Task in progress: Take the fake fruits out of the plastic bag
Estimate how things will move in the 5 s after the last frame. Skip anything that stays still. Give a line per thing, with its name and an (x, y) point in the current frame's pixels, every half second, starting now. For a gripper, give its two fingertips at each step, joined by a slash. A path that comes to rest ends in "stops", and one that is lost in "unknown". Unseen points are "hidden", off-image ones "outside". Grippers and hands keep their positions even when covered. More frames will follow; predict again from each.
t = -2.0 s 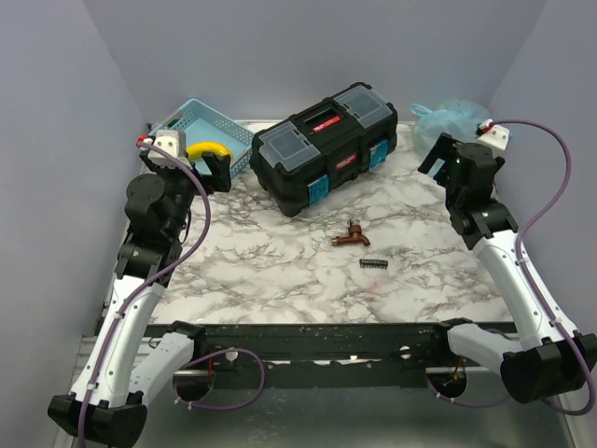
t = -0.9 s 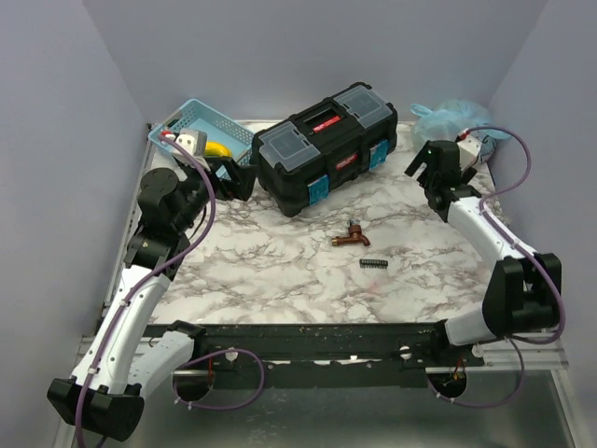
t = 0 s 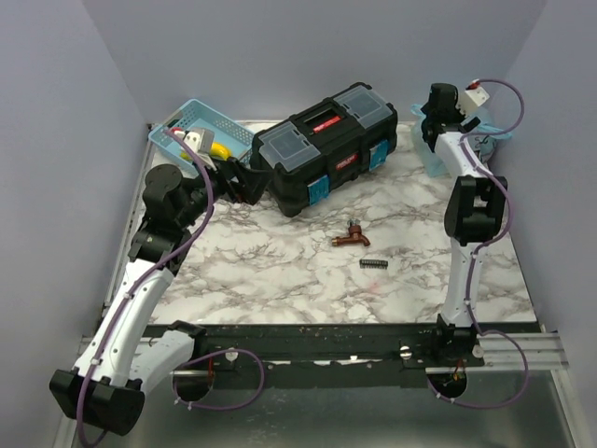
light blue plastic bag: (456, 139) (456, 139) (457, 142) (439, 182) (425, 205) (416, 208) (407, 207) (356, 194) (275, 222) (292, 256) (301, 272)
green fake fruit: hidden hidden hidden (408, 185) (400, 197) (391, 206) (382, 211) hidden (250, 237) (270, 270) (274, 286)
robot's left gripper: (246, 164)/(273, 172) (249, 166)/(275, 172) (249, 166)/(275, 172) (261, 171)/(285, 177) (283, 185)/(307, 195) (284, 189)/(311, 202) (279, 188)/(308, 201) (246, 175)/(280, 185) (182, 200)/(216, 210) (208, 213)/(241, 220) (264, 256)/(288, 260)
robot's right gripper: (435, 109)/(454, 131) (431, 123)/(444, 137) (438, 147)/(439, 147) (439, 196)/(439, 196) (425, 230)/(425, 230) (426, 216)/(426, 216) (419, 178)/(419, 178) (340, 174)/(340, 174) (283, 174)/(283, 174) (318, 245)/(319, 244) (330, 289)/(337, 286)

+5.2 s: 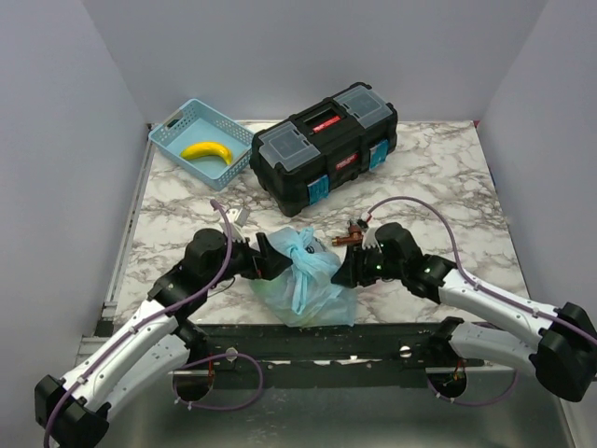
robot's left gripper: (269, 257)/(292, 261) (282, 223)/(308, 236) (279, 231)/(304, 247) (276, 236)/(297, 251) (282, 242)/(293, 249) (289, 245)/(289, 245) (283, 237)/(283, 237) (274, 228)/(274, 228) (276, 229)/(276, 229) (277, 230)/(277, 230) (272, 227)/(280, 232)
robot's right gripper: (332, 279)/(342, 276) (337, 249)/(357, 245) (330, 254)/(354, 242) (311, 265)/(327, 251) (302, 256)/(322, 238) (299, 262)/(318, 245) (325, 251)/(327, 250) (351, 259)/(357, 261) (318, 244)/(345, 232) (316, 252)/(340, 238) (330, 247)/(330, 247)

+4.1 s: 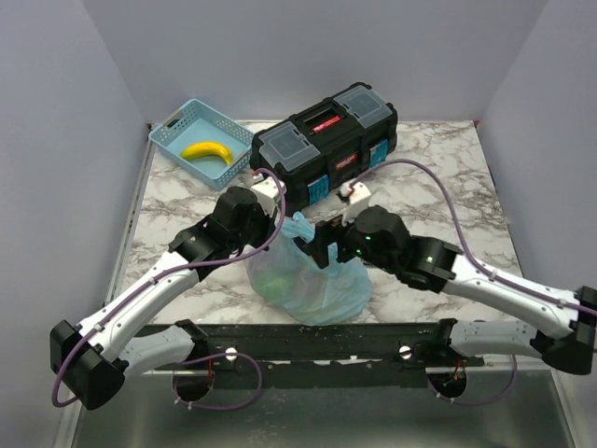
robot's left gripper: (276, 230)/(276, 230) (277, 230)/(277, 230) (269, 224)/(285, 235) (287, 214)/(309, 247) (289, 208)/(301, 239) (292, 213)/(296, 225) (294, 220)/(294, 220) (278, 222)/(278, 222) (264, 215)/(264, 215) (263, 215)/(263, 215) (239, 220)/(265, 219)
robot's right gripper: (306, 246)/(334, 231) (327, 244)/(343, 237) (325, 246)/(325, 246) (314, 248)/(314, 248) (319, 244)/(319, 244) (318, 245)/(318, 245) (320, 244)/(320, 244) (339, 239)/(339, 239) (385, 249)/(385, 249) (376, 249)/(378, 251) (336, 237)/(371, 236)

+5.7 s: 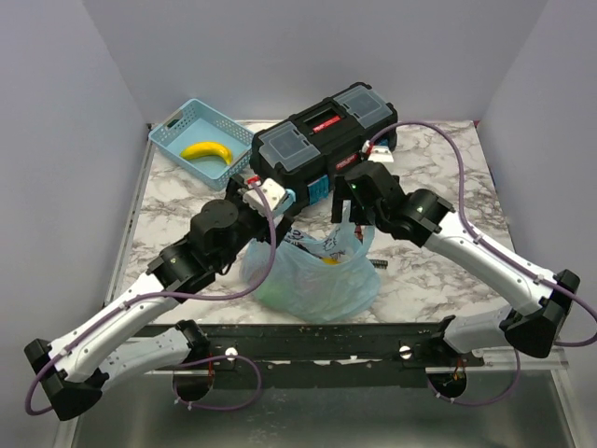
light blue plastic bag: (311, 270) (311, 271) (314, 259) (318, 263) (316, 264) (317, 265) (317, 265) (315, 262) stops
green fake fruit: (272, 294) (272, 294) (288, 294) (298, 300) stops
robot's left gripper: (257, 188)/(289, 213) (264, 180)/(274, 185) (266, 160)/(266, 160) (260, 179)/(260, 179) (260, 183)/(260, 183) (257, 186)/(257, 186) (256, 190)/(256, 189) (242, 202)/(262, 189) (239, 269)/(260, 248) (279, 279)/(305, 251) (282, 275)/(303, 245)
robot's right gripper: (335, 209)/(370, 208) (344, 215)/(351, 216) (375, 206)/(375, 206) (393, 226)/(393, 226) (377, 200)/(405, 213) (312, 191)/(343, 169) (308, 234)/(324, 213) (306, 207)/(306, 207) (309, 202)/(309, 202) (312, 202)/(312, 202) (314, 201)/(314, 201)

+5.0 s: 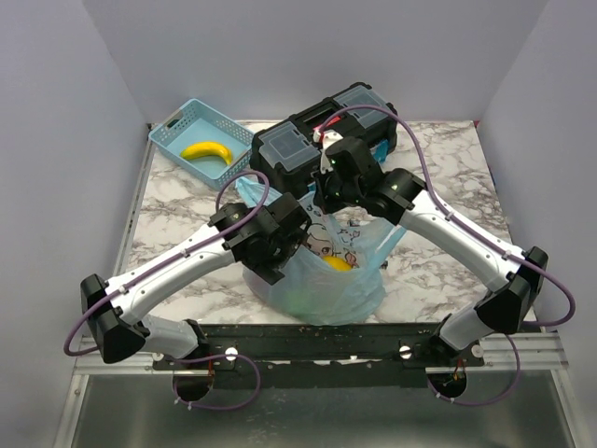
light blue plastic bag: (317, 259) (313, 254) (316, 247) (316, 243) (310, 248) (306, 251) (305, 251) (303, 254) (298, 260) (293, 267) (284, 266)
green fake fruit: (299, 301) (302, 300) hidden hidden hidden hidden hidden hidden hidden hidden (280, 306)
yellow fake fruit: (337, 265) hidden hidden hidden hidden hidden hidden hidden hidden hidden (305, 262)
dark round fake fruit: hidden (311, 254) (309, 249) (309, 245) (309, 247) (310, 247) (309, 247) (308, 248) (305, 249) (301, 251) (276, 262)
robot's left gripper: (284, 273)/(302, 247) (282, 261)/(282, 261) (289, 243)/(289, 243) (286, 243)/(286, 243) (282, 247)/(282, 247) (281, 252)/(281, 252) (280, 252)/(280, 252) (280, 248)/(280, 248) (275, 245)/(276, 245) (235, 267)/(252, 266) (228, 261)/(250, 262)
robot's right gripper: (315, 201)/(315, 201) (331, 199)/(331, 199) (327, 208)/(327, 208) (327, 187)/(331, 191) (321, 200)/(350, 207) (354, 220)/(384, 234) (299, 255)/(334, 262) (337, 260)/(337, 260) (332, 250)/(332, 250) (322, 263)/(322, 263) (321, 258)/(321, 258)

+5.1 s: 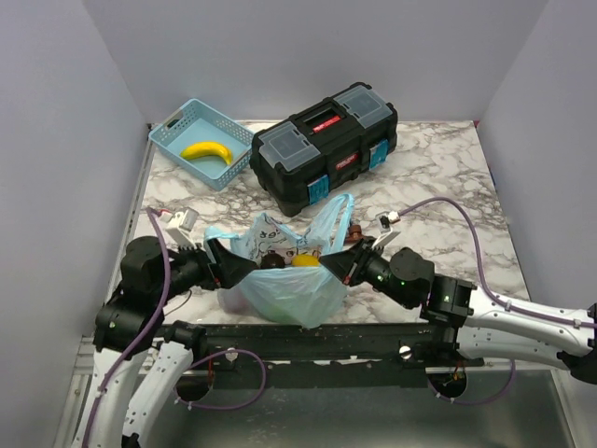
light blue plastic bag: (283, 266) (286, 245) (305, 235) (307, 238) (305, 243) (306, 246) (307, 250) stops
green fake fruit: (280, 306) (281, 297) (307, 270) (313, 268) (314, 272) (315, 274) (316, 275) hidden hidden hidden hidden
robot's left gripper: (236, 262)/(256, 263) (268, 234)/(270, 234) (277, 213)/(281, 214) (254, 266)/(275, 270) (275, 262)/(284, 285) (307, 251)/(320, 261) (312, 252)/(325, 258) (312, 260)/(329, 268) (315, 266)/(322, 270) (323, 258)/(329, 261) (307, 260)/(328, 274)
robot's right gripper: (321, 257)/(321, 257) (317, 219)/(317, 219) (338, 228)/(338, 228) (316, 256)/(316, 256) (321, 255)/(321, 255) (332, 262)/(332, 262) (332, 264)/(332, 264) (334, 267)/(334, 267) (336, 267)/(336, 267) (335, 267)/(335, 267) (342, 264)/(342, 264)

